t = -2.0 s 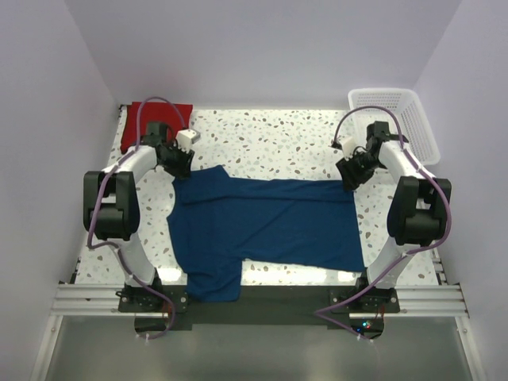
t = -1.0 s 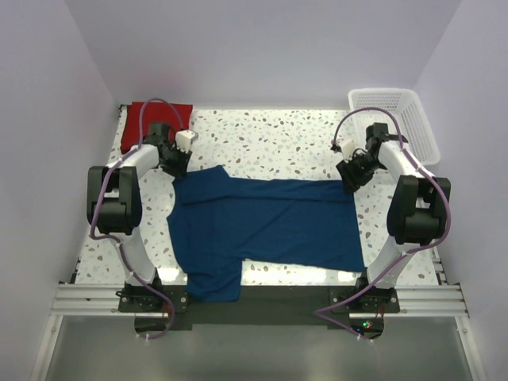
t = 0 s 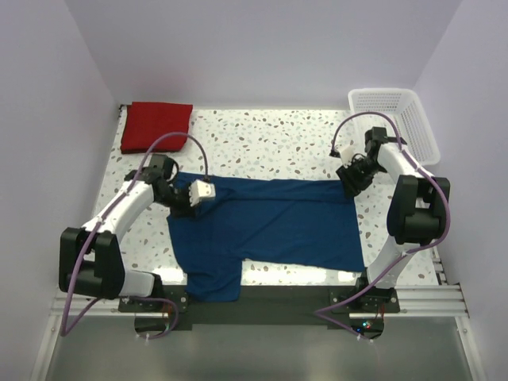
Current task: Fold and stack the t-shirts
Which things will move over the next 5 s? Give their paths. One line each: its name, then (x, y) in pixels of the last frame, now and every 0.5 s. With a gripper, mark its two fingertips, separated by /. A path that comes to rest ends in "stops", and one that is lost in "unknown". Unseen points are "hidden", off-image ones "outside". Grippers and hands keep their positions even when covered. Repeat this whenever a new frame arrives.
robot's left gripper: (197, 215)/(197, 215) (196, 223)/(195, 234) (205, 208)/(208, 215) (227, 220)/(227, 222) (190, 167)/(196, 177) (182, 169)/(189, 179) (181, 168)/(188, 179) (182, 171)/(186, 177) (176, 175)/(177, 176) stops
robot's right gripper: (346, 198)/(351, 193) (347, 199)/(352, 194) (347, 200)/(352, 195) (347, 200)/(352, 195) (346, 189)/(351, 184) (344, 182)/(351, 174) (343, 185)/(349, 177) (346, 183)/(346, 183) (346, 182)/(346, 182) (335, 180)/(339, 171) (334, 180)/(334, 179)

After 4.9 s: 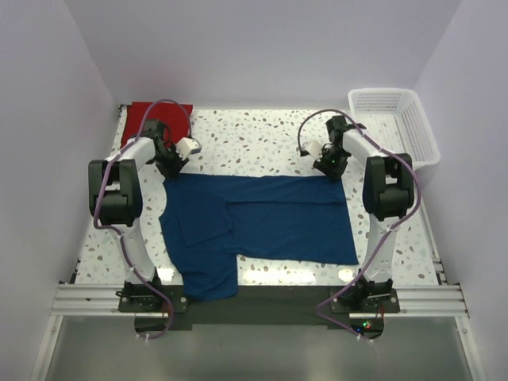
navy blue t-shirt: (252, 226) (248, 223) (246, 216) (245, 214) (245, 214) (245, 214) (245, 214) (245, 213) (247, 207) (250, 198) (250, 193)
robot's left gripper: (176, 174)/(177, 177) (169, 175)/(169, 175) (168, 168)/(169, 168) (168, 164)/(174, 174) (184, 231)/(185, 244) (190, 249)/(188, 262) (187, 258)/(183, 269) (188, 257)/(188, 257) (184, 236)/(184, 236) (182, 206)/(182, 206) (182, 189)/(182, 189)
robot's right gripper: (333, 181)/(334, 178) (336, 179)/(336, 179) (334, 167)/(336, 164) (331, 172)/(338, 160) (345, 239)/(347, 229) (346, 245)/(348, 236) (347, 236)/(347, 236) (348, 236)/(348, 236) (351, 222)/(351, 222) (350, 216)/(350, 215) (345, 204)/(345, 204)

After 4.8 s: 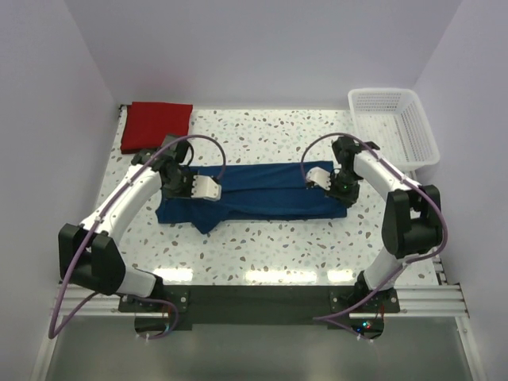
robot's left gripper: (181, 193)/(181, 193) (181, 186)/(181, 186) (181, 185)/(181, 185) (181, 183)/(181, 183) (178, 173)/(178, 180) (156, 191)/(163, 198) (159, 203)/(166, 209) (162, 204)/(169, 210) (181, 183)/(186, 193) (190, 169)/(192, 183) (195, 173)/(195, 187)
robot's right gripper: (346, 206)/(346, 206) (344, 200)/(344, 200) (342, 195)/(342, 195) (341, 193)/(341, 193) (341, 192)/(343, 185) (343, 206)/(351, 202) (338, 206)/(345, 203) (337, 198)/(344, 197) (336, 183)/(344, 179) (327, 186)/(332, 178) (332, 186)/(335, 180)

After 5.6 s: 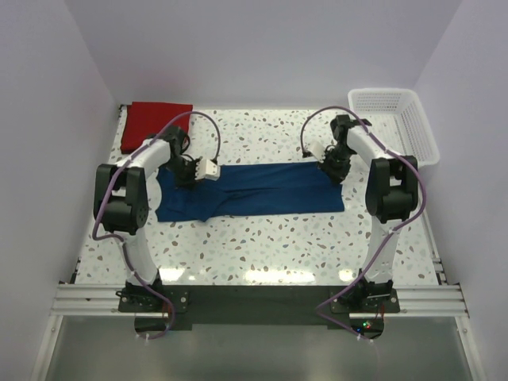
robot's left gripper: (194, 189)/(194, 189) (189, 191)/(189, 191) (182, 213)/(182, 213) (185, 199)/(185, 199) (187, 195)/(187, 195) (188, 194)/(188, 194) (187, 192)/(187, 193) (161, 190)/(167, 197) (166, 213)/(170, 217) (176, 203)/(183, 214) (202, 220)/(207, 230)
robot's right gripper: (335, 185)/(335, 185) (341, 192)/(341, 192) (349, 211)/(349, 211) (344, 199)/(344, 199) (342, 195)/(342, 195) (341, 195)/(341, 195) (341, 193)/(341, 191) (336, 189)/(338, 185) (336, 216)/(339, 213) (332, 214)/(335, 210) (326, 207)/(330, 203)

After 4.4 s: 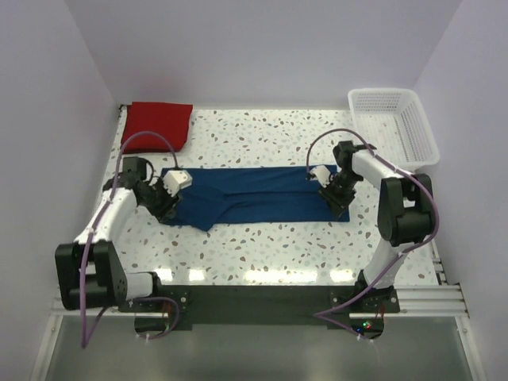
navy blue t-shirt: (253, 195) (253, 195) (253, 195) (253, 195) (253, 195) (253, 195) (253, 195) (261, 200) (272, 207) (278, 193) (280, 194)
robot's left gripper: (169, 206)/(176, 215) (200, 220)/(205, 230) (211, 222)/(214, 228) (214, 212)/(214, 212) (224, 196)/(224, 196) (230, 187)/(231, 190) (206, 176)/(211, 180) (196, 206)/(199, 208) (212, 185)/(215, 187) (227, 134)/(232, 139) (239, 181)/(243, 185)
robot's right gripper: (334, 218)/(337, 214) (327, 207)/(331, 203) (326, 208)/(329, 205) (326, 209)/(329, 206) (325, 210)/(329, 206) (325, 210)/(329, 207) (319, 196)/(323, 193) (309, 196)/(312, 193) (325, 240)/(328, 236) (316, 219)/(318, 215) (320, 226)/(322, 222)

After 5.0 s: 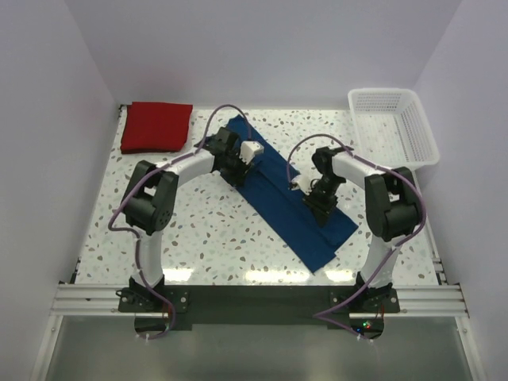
navy blue t-shirt: (280, 194) (262, 189) (252, 188) (252, 188) (253, 187) (253, 187) (253, 187) (253, 187) (254, 192) (255, 184) (256, 177)
robot's left gripper: (239, 181)/(243, 185) (242, 154)/(245, 157) (222, 155)/(228, 161) (218, 217)/(219, 229) (218, 246)/(215, 258) (222, 246)/(216, 259) (225, 253)/(217, 266) (229, 252)/(224, 259) (227, 265)/(227, 265) (231, 241)/(231, 241) (233, 195)/(233, 195)
robot's right gripper: (320, 226)/(322, 223) (278, 246)/(280, 242) (257, 209)/(260, 205) (269, 191)/(274, 188) (270, 191)/(275, 186) (286, 229)/(285, 210) (293, 267)/(285, 250) (285, 259)/(282, 252) (281, 263)/(281, 262) (287, 240)/(287, 240) (285, 200)/(285, 200)

